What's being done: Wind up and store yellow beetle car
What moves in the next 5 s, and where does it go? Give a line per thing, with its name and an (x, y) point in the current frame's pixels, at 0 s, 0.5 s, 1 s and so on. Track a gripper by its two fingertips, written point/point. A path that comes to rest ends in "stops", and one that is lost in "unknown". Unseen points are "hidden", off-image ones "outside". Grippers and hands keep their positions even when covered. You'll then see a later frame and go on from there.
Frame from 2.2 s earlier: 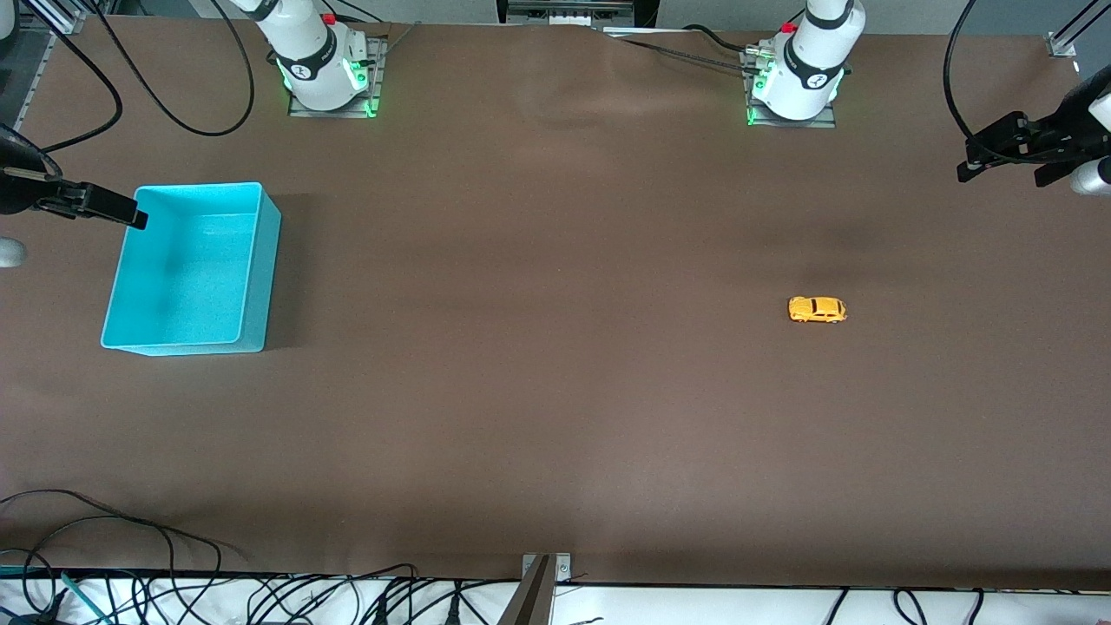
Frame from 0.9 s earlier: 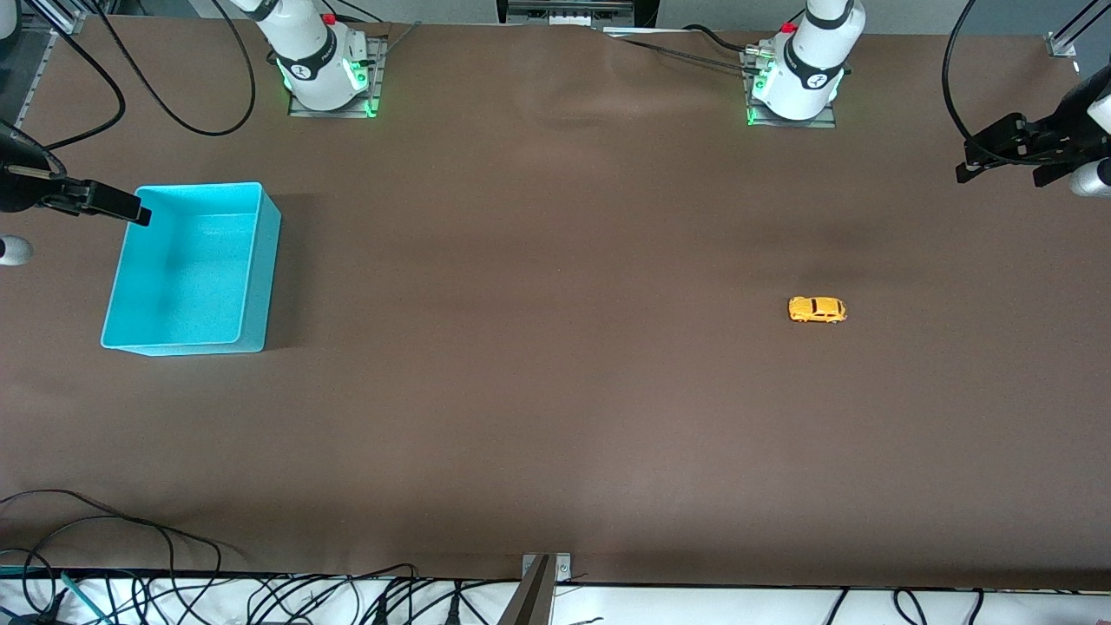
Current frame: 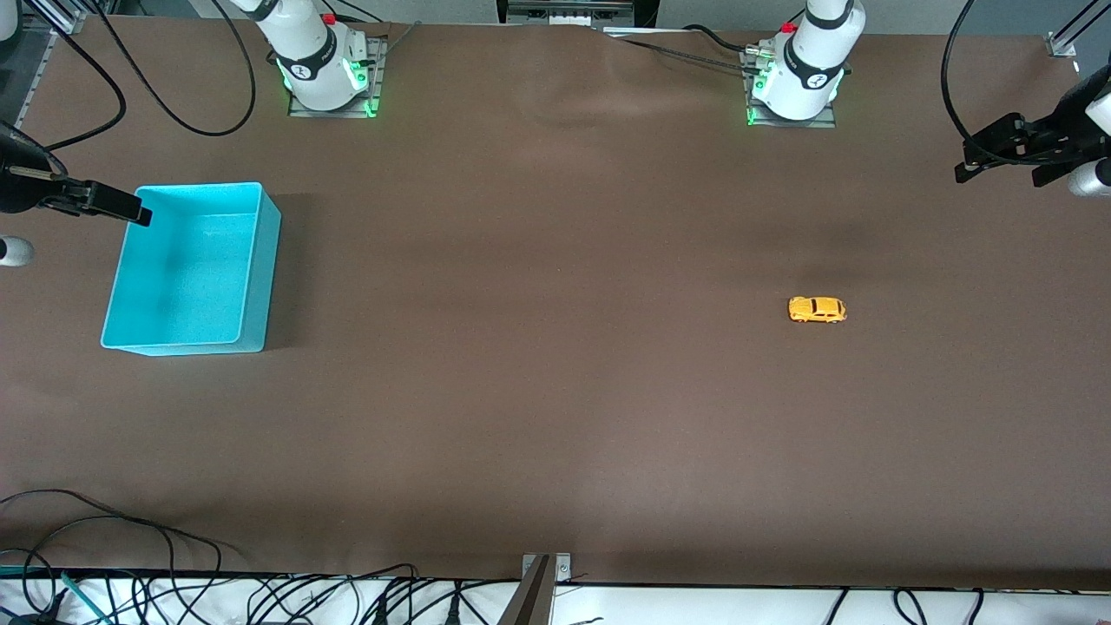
robot's left gripper: (961, 174)/(1031, 179) (963, 175)/(1034, 179) (972, 216)/(1042, 215) (943, 229)/(1006, 228) (914, 252)/(973, 251) (888, 269)/(942, 269) (859, 277)/(910, 280) (836, 261)/(883, 279) (835, 253)/(869, 287) (838, 266)/(855, 308) (831, 280)/(839, 321)

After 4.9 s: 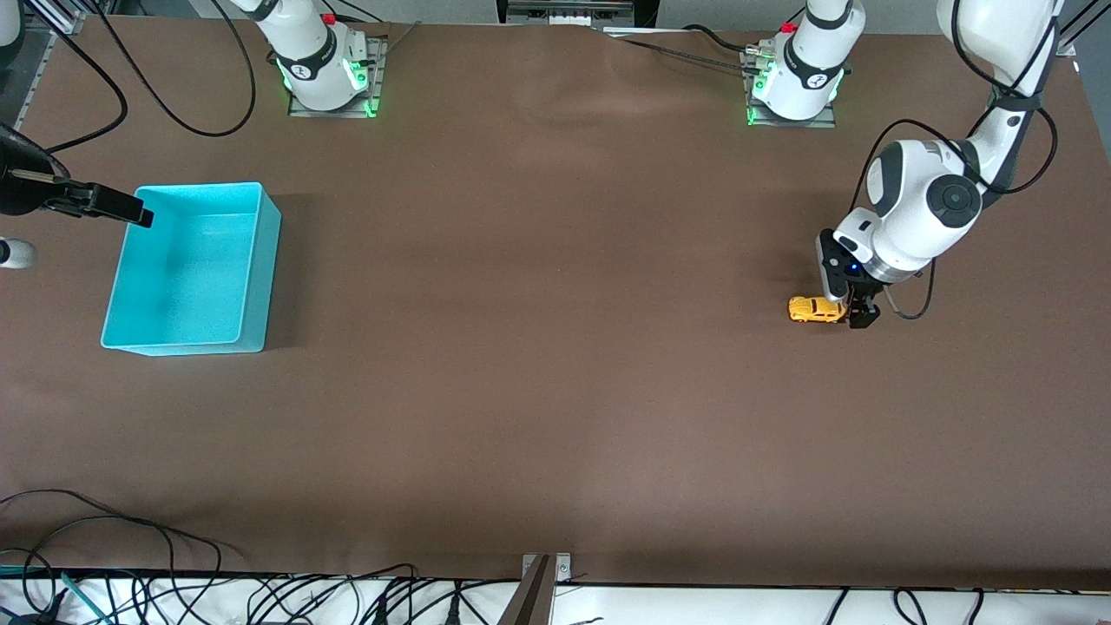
yellow toy beetle car: (818, 309) (817, 309) (816, 307) (821, 307) (830, 308) (851, 309) (878, 311) (906, 311) (909, 311) (855, 305) (796, 299)
robot's left gripper: (834, 278)/(843, 320) (820, 282)/(825, 322) (818, 290)/(821, 317) (820, 297)/(821, 317) (831, 298)/(832, 317) (851, 299)/(853, 319) (881, 300)/(883, 320) (910, 301)/(913, 320) (912, 301)/(914, 321) (908, 301)/(911, 323) (908, 294)/(913, 334)

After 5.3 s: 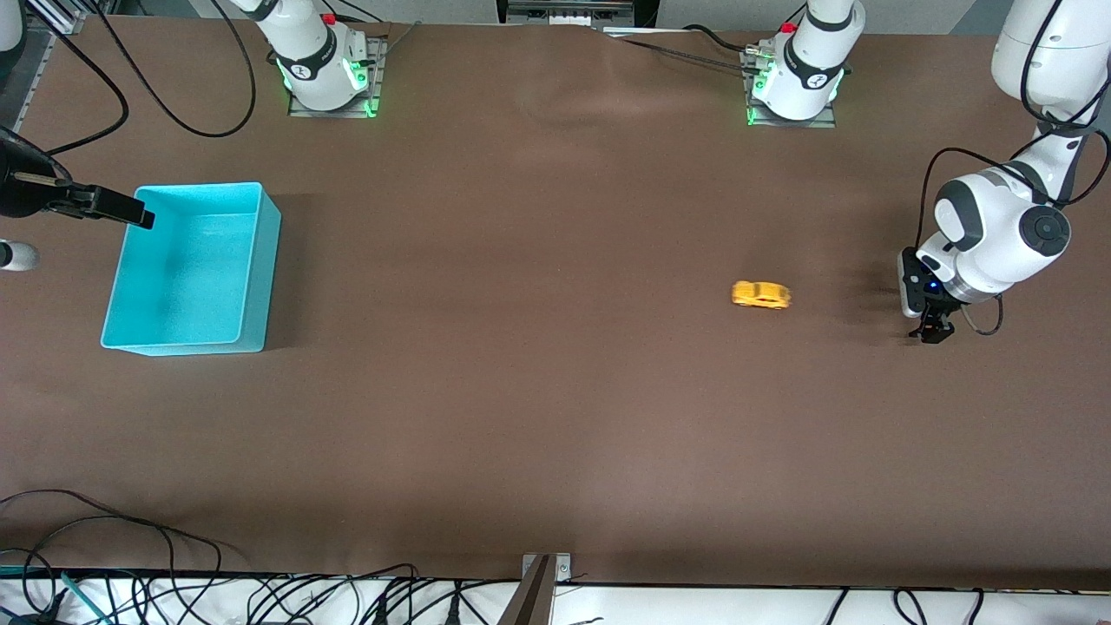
yellow toy beetle car: (760, 295) (532, 277) (357, 268) (311, 266) stops
robot's left gripper: (908, 294)/(914, 335) (909, 296)/(917, 337) (936, 302)/(948, 344) (956, 298)/(972, 342) (965, 285)/(981, 330) (982, 243)/(1018, 293) (977, 199)/(1021, 248) (969, 160)/(1023, 206) (944, 152)/(1010, 180) (919, 168)/(990, 176) (901, 190)/(969, 193)
robot's right gripper: (86, 212)/(149, 221) (87, 213)/(149, 222) (78, 212)/(140, 222) (121, 232)/(183, 229) (187, 284)/(236, 250) (250, 312)/(272, 263) (278, 304)/(285, 255) (292, 290)/(296, 244) (299, 280)/(305, 237) (302, 286)/(309, 245) (306, 287)/(311, 256)

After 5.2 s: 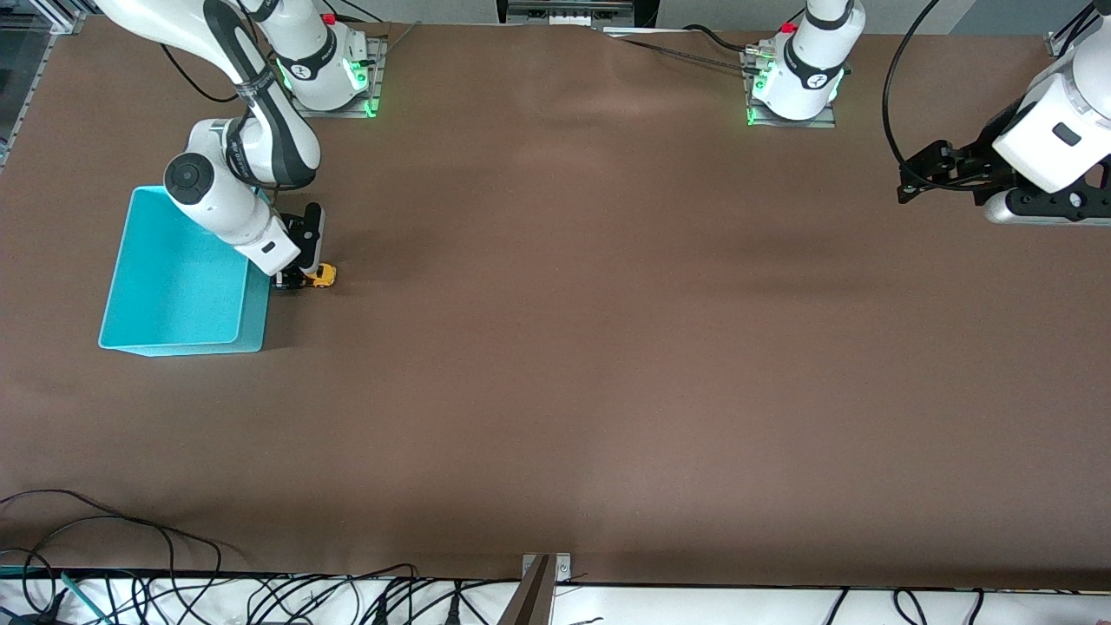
yellow toy beetle car: (309, 274) (269, 265) (228, 257) (195, 252) (206, 256) stops
robot's left gripper: (903, 194)/(972, 197) (909, 196)/(978, 198) (896, 193)/(966, 197) (916, 197)/(986, 198) (924, 199)/(994, 198) (926, 200)/(995, 198) (931, 200)/(1000, 198) (929, 197)/(997, 195) (927, 192)/(995, 190) stops
robot's right gripper: (308, 283)/(311, 264) (307, 277)/(311, 258) (254, 267)/(264, 247) (184, 260)/(198, 243) (197, 266)/(210, 250) (204, 265)/(217, 250) (200, 268)/(218, 248) (181, 281)/(207, 253) (117, 277)/(164, 249) (116, 260)/(174, 249) (148, 241)/(208, 238)

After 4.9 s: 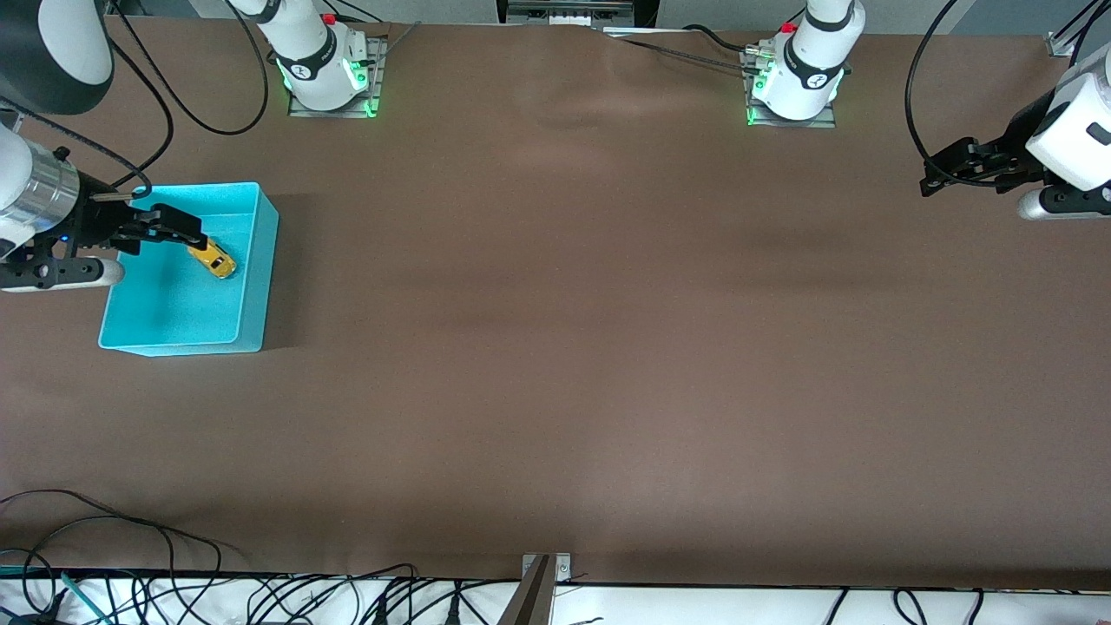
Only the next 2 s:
robot's right gripper: (141, 247)/(202, 242) (146, 230)/(207, 228) (130, 225)/(192, 224) (118, 220)/(182, 220) (116, 220)/(180, 220)

